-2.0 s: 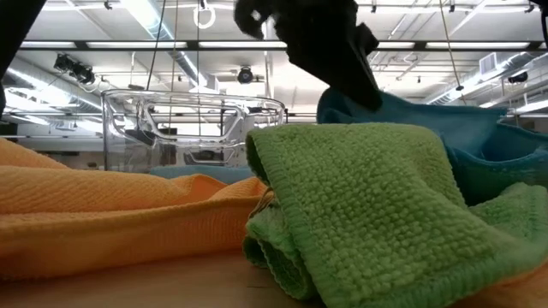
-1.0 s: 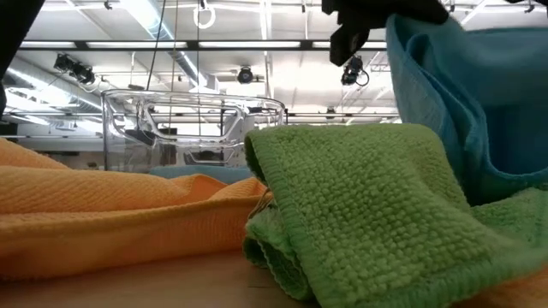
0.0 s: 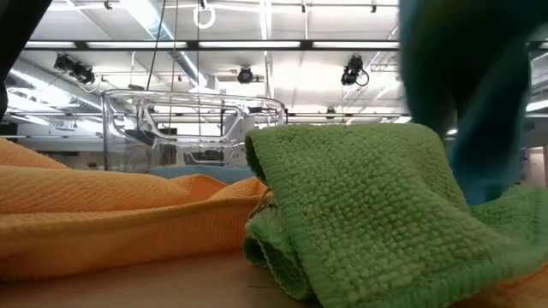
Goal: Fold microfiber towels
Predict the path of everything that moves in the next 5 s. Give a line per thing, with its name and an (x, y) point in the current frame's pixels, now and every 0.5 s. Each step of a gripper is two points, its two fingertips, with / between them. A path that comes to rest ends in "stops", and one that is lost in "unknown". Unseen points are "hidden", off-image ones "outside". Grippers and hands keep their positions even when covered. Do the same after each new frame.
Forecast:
blue microfiber towel: (471, 68) (402, 68) (417, 64) (432, 60) (440, 50) (448, 40) (467, 26) (482, 14) (471, 21) (479, 17) (450, 60)

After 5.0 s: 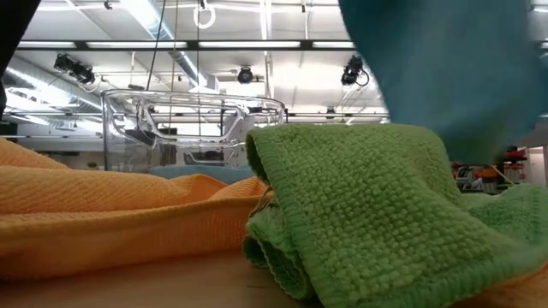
blue microfiber towel: (450, 60) (471, 107) (471, 114) (470, 119) (463, 123) (460, 127) (459, 129) (457, 129) (453, 129) (450, 129) (446, 129)
robot's left gripper: outside outside (397, 26)/(417, 8) (390, 33)/(419, 9) (408, 84)/(462, 52) (410, 117)/(486, 93) (420, 133)/(488, 118) (416, 129)/(458, 122) (478, 34)/(508, 21) (453, 85)/(493, 68) (395, 78)/(423, 70)

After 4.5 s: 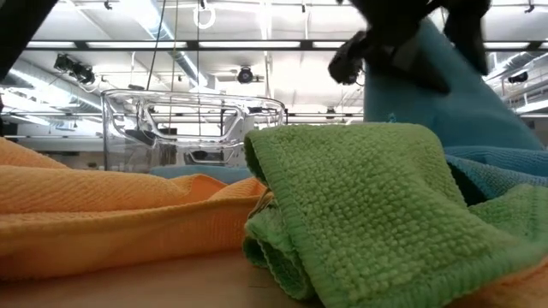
blue microfiber towel: (450, 129) (446, 129) (443, 128) (441, 128) (441, 129) (443, 129) (444, 129) (442, 126) (442, 119) (441, 111) (435, 102)
robot's left gripper: (453, 85)/(493, 68) (395, 78)/(423, 70) (376, 84)/(401, 78) (356, 107)/(418, 95) (363, 141)/(418, 139) (367, 132)/(395, 132) (385, 124)/(409, 122) (376, 131)/(428, 127) (403, 138)/(417, 137) (431, 85)/(432, 84) outside

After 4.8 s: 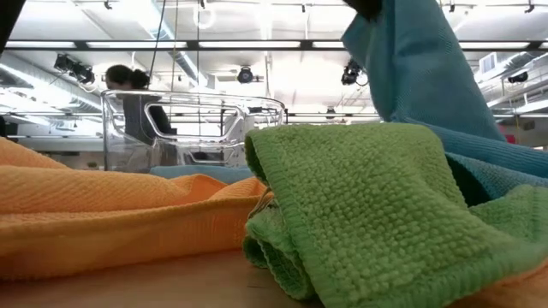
blue microfiber towel: (441, 107) (427, 96) (412, 84) (398, 73) (403, 73) (408, 73) (418, 76) (436, 85) (454, 94) (445, 100) (435, 106)
robot's left gripper: (375, 14)/(375, 14) outside outside outside outside outside outside outside outside outside (346, 13)/(347, 11)

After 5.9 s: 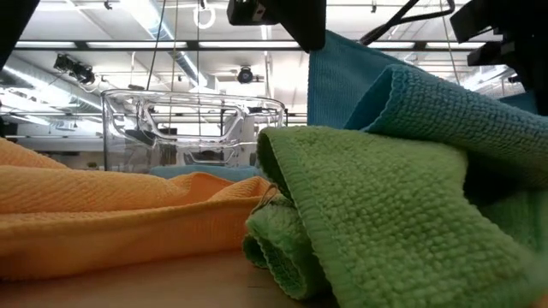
blue microfiber towel: (428, 115) (428, 116) (428, 118) (440, 124) (450, 128) stops
robot's left gripper: (313, 50)/(314, 48) (312, 51)/(314, 49) (312, 51)/(314, 49) (298, 63)/(302, 60) (279, 82)/(301, 70) (294, 42)/(316, 21) outside outside outside outside outside
robot's right gripper: outside/(546, 115) (542, 117)/(541, 117) (535, 117)/(534, 117) (529, 117)/(528, 117) (529, 117)/(528, 117) (526, 116)/(525, 117) (529, 119)/(505, 120) outside/(506, 35) outside outside outside

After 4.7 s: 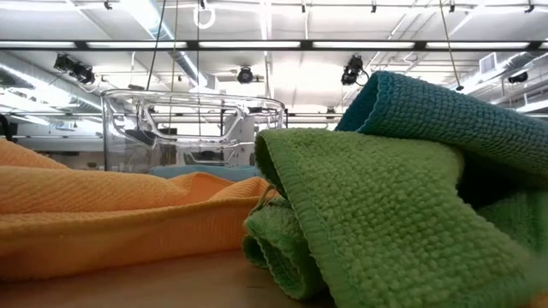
blue microfiber towel: (450, 128) (450, 128) (450, 128) (450, 128) (450, 128) (450, 128) (450, 128) (450, 128) (450, 128) (450, 130) (458, 161)
green microfiber towel: (394, 225) (394, 225) (394, 225) (394, 225) (394, 225) (394, 225) (394, 225) (394, 225) (394, 225) (394, 225) (399, 240)
robot's right gripper: outside outside outside outside outside outside outside outside (349, 69)/(346, 78) (375, 111)/(365, 105) (435, 193)/(404, 162)

